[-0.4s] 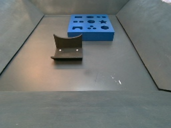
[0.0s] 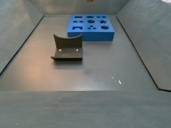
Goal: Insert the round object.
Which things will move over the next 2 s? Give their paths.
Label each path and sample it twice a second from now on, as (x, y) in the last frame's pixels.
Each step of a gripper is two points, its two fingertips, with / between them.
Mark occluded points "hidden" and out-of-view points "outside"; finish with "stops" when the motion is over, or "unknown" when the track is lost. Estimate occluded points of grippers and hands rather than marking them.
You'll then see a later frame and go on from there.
brown cylinder peg: (90, 1) (91, 5) (92, 11) (92, 15) (91, 18)
robot gripper: outside outside (87, 9)/(96, 9) (87, 12)/(96, 12) (87, 17)/(96, 16)

